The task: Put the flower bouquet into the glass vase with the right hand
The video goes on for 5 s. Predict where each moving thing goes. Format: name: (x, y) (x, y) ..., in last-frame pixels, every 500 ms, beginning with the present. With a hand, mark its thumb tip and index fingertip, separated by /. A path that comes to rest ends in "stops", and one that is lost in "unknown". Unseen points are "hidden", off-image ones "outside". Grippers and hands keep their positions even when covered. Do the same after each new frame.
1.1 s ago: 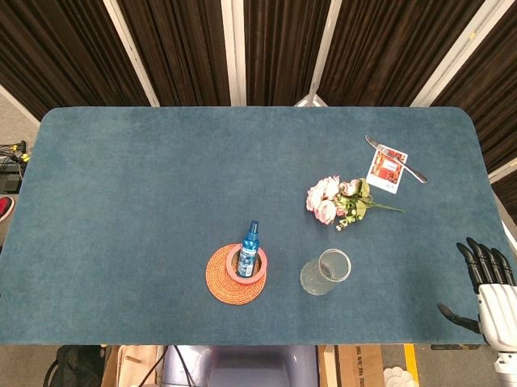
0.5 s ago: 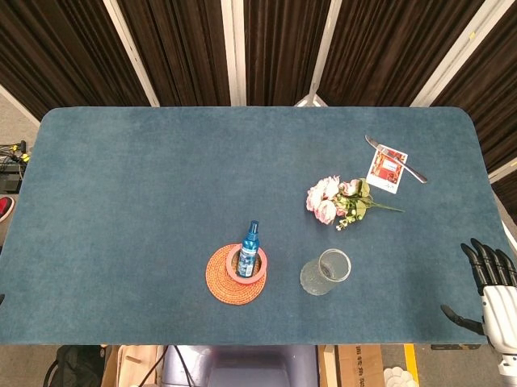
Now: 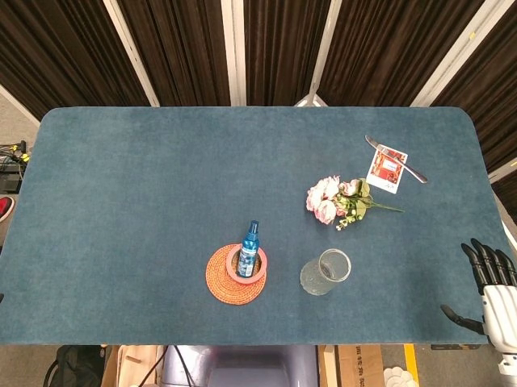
pink flower bouquet: (341, 202) (341, 202) (341, 202) (341, 202) (341, 202) (341, 202) (340, 198) (339, 192) (356, 151) (355, 166) (347, 188)
right robot hand: (442, 306)/(462, 244) (423, 286)/(435, 223) (380, 244)/(384, 185) (356, 232)/(357, 179) (339, 225)/(340, 177) (334, 220)/(332, 180) (336, 212)/(333, 177) (339, 202)/(337, 167) (367, 166)/(362, 139) (369, 193)/(363, 161) (360, 216)/(353, 185)

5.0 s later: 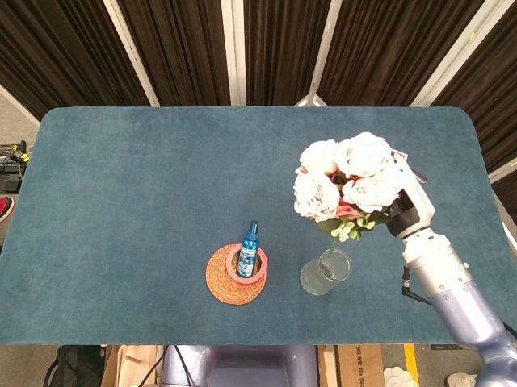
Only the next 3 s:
pink flower bouquet: (347, 188) (351, 197) (348, 213) (340, 234) (331, 256) (332, 264) (331, 264)
right robot hand: (360, 216)/(353, 185) (362, 221)/(354, 194) (358, 235)/(351, 208) (349, 251)/(335, 212) (339, 268)/(315, 208) (368, 281)/(353, 209) (410, 294)/(406, 219)

